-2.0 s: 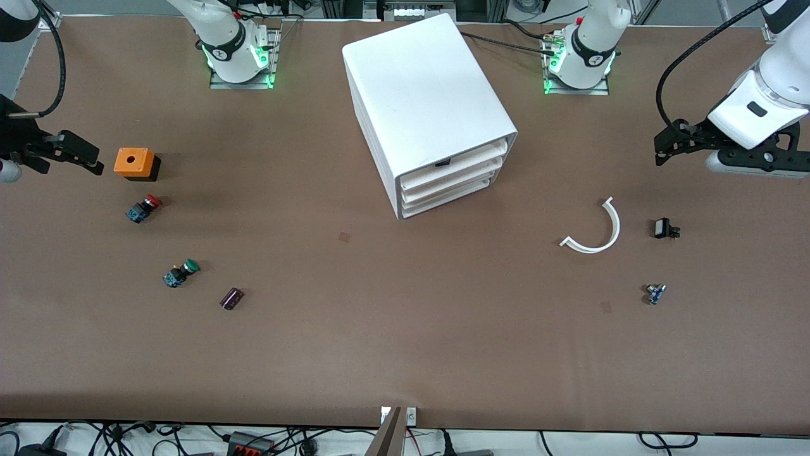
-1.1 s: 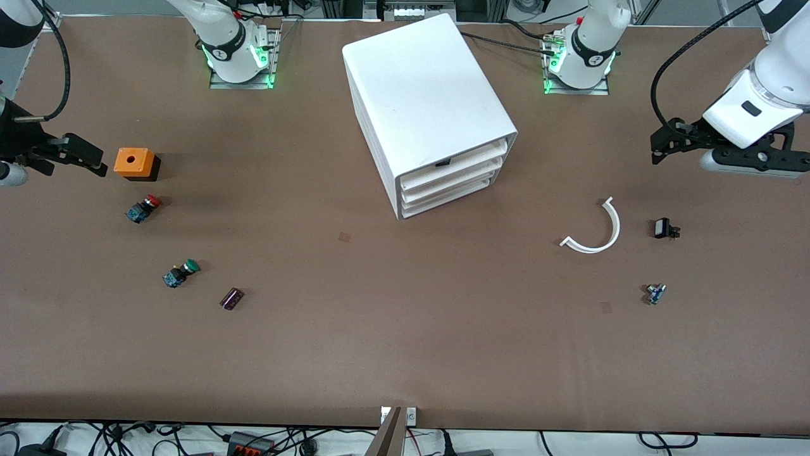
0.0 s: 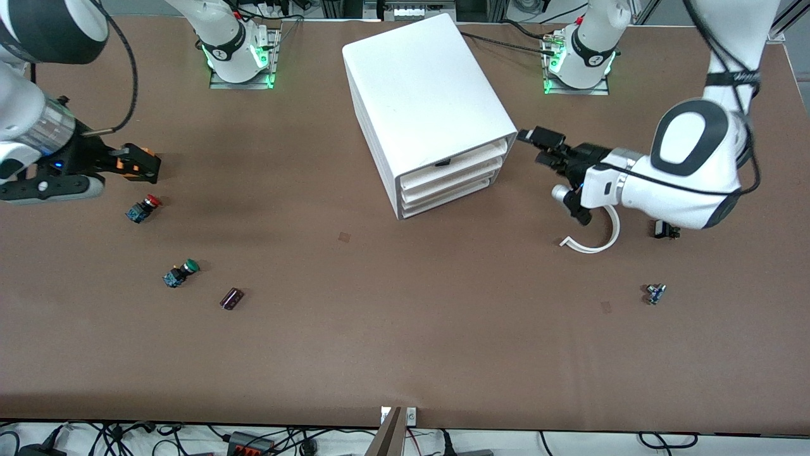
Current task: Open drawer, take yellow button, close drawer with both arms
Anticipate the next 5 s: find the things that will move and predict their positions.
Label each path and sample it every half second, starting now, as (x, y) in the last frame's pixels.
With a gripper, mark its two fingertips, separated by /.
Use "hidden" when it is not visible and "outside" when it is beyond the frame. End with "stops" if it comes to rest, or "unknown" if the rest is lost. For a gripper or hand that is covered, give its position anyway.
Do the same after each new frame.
white top drawer: (437, 124) (437, 124) (437, 124) (439, 129) (446, 145) (457, 167) (468, 190) stops
yellow push button: (442, 155) (442, 155) (442, 155) (444, 158) (451, 172) (461, 193) (472, 213) stops
robot's left gripper: (520, 135)/(536, 157) (497, 156)/(501, 178) (479, 153)/(481, 171) (474, 153)/(474, 158) (492, 190)/(493, 192) (507, 218)/(507, 220) (516, 221)/(518, 232) (559, 216)/(579, 233) (609, 232)/(653, 251) (630, 253)/(679, 266) (624, 256)/(674, 265)
robot's right gripper: (104, 186)/(152, 181) (151, 201)/(199, 190) (174, 209)/(222, 196) (223, 219)/(270, 205) (282, 216)/(328, 204) (338, 207)/(382, 195) (376, 204)/(419, 191) (405, 215)/(447, 201) (427, 218)/(469, 202) (448, 218)/(487, 201) (452, 225)/(490, 208)

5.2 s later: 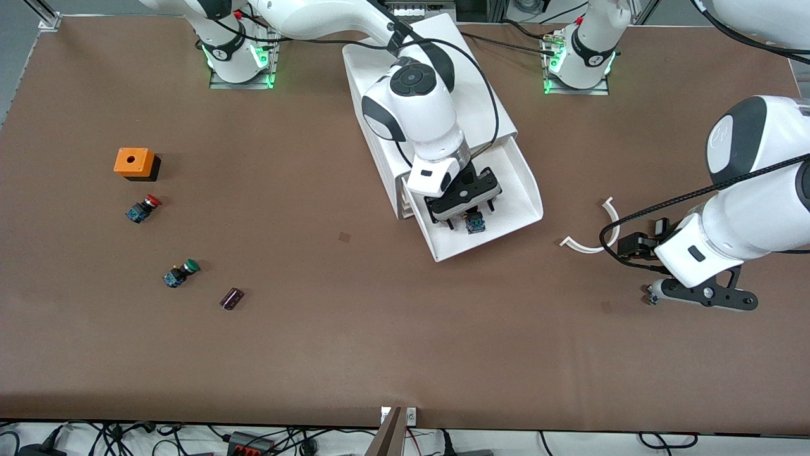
white top drawer: (468, 191) (468, 191) (468, 191) (468, 191) (468, 191) (468, 191) (468, 191) (468, 191) (468, 191) (468, 191) (453, 160)
yellow push button: (472, 214) (473, 215) (475, 215) (476, 215) (478, 212) (465, 204) (386, 230) hidden hidden (265, 255) (267, 249)
robot's left gripper: (624, 257)/(673, 265) (624, 257)/(673, 265) (623, 257)/(672, 265) (622, 256)/(671, 265) (621, 256)/(670, 265) (621, 256)/(670, 265) (601, 259)/(647, 255) (535, 276)/(573, 261) (486, 268)/(522, 253) (478, 263)/(512, 248) (445, 225)/(480, 212)
robot's right gripper: (453, 228)/(490, 211) (464, 226)/(488, 215) (467, 226)/(487, 217) (470, 226)/(485, 218) (471, 224)/(487, 216) (460, 212)/(477, 205) (377, 236)/(397, 233) (302, 258)/(321, 258) (256, 267)/(274, 267) (252, 268)/(267, 267) (255, 262)/(270, 261)

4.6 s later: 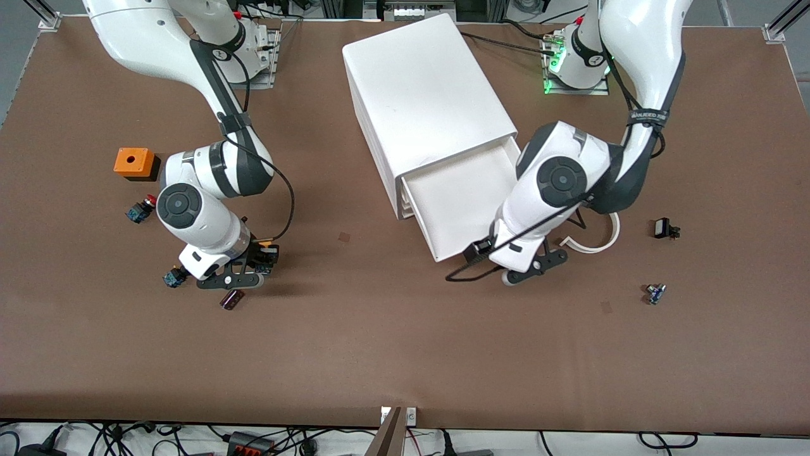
white top drawer: (468, 191) (448, 148) (437, 124) stops
robot's left gripper: (472, 255)/(506, 241) (440, 213)/(475, 201) (432, 190)/(467, 178) (441, 196)/(476, 184) (521, 226)/(560, 214) (601, 215)/(646, 210) (666, 185)/(718, 187) (669, 166)/(722, 171) (662, 160)/(715, 166) (662, 153)/(715, 159) (662, 152)/(715, 158)
robot's right gripper: (253, 266)/(269, 265) (256, 261)/(271, 259) (259, 256)/(273, 255) (250, 258)/(279, 255) (218, 258)/(256, 256) (162, 242)/(205, 242) (105, 235)/(153, 239) (23, 217)/(74, 226) (2, 198)/(56, 204) (22, 190)/(73, 196) (30, 184)/(81, 188)

